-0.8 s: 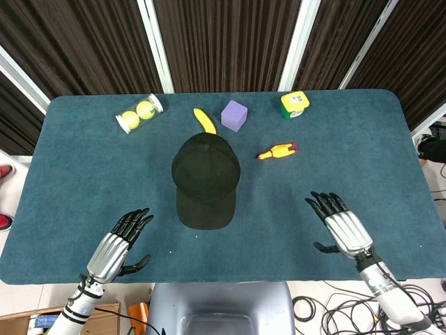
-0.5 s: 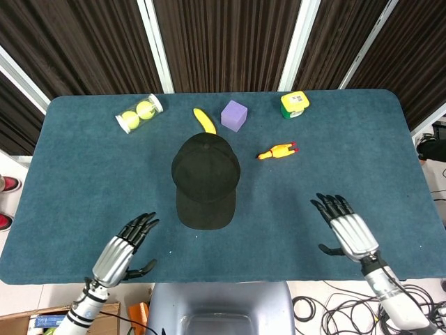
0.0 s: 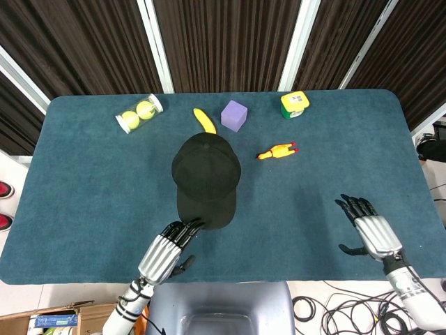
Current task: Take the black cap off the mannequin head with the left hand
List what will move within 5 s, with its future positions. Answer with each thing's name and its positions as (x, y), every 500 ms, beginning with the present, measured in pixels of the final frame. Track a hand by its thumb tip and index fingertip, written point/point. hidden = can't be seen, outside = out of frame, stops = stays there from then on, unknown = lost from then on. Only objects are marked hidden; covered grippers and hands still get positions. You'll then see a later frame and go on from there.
black baseball cap: (206, 181) (208, 181) (208, 179) (208, 180) (208, 180) (209, 179) (210, 177) (205, 159) (184, 139) (131, 152) (136, 187)
left robot hand: (194, 257)/(204, 225) (197, 235)/(207, 212) (203, 230)/(212, 214) (207, 228)/(216, 217) (211, 224)/(220, 218) (213, 221)/(222, 220) (213, 217)/(223, 220) (197, 198)/(207, 202) (163, 174)/(173, 180) (117, 180)/(126, 182) (119, 208)/(129, 202)
right robot hand: (339, 246)/(335, 200) (349, 248)/(345, 202) (350, 251)/(346, 204) (351, 252)/(346, 206) (353, 254)/(348, 208) (353, 254)/(348, 208) (352, 255)/(347, 209) (351, 255)/(346, 210) (350, 256)/(344, 210) (347, 258)/(340, 212) (348, 259)/(341, 213)

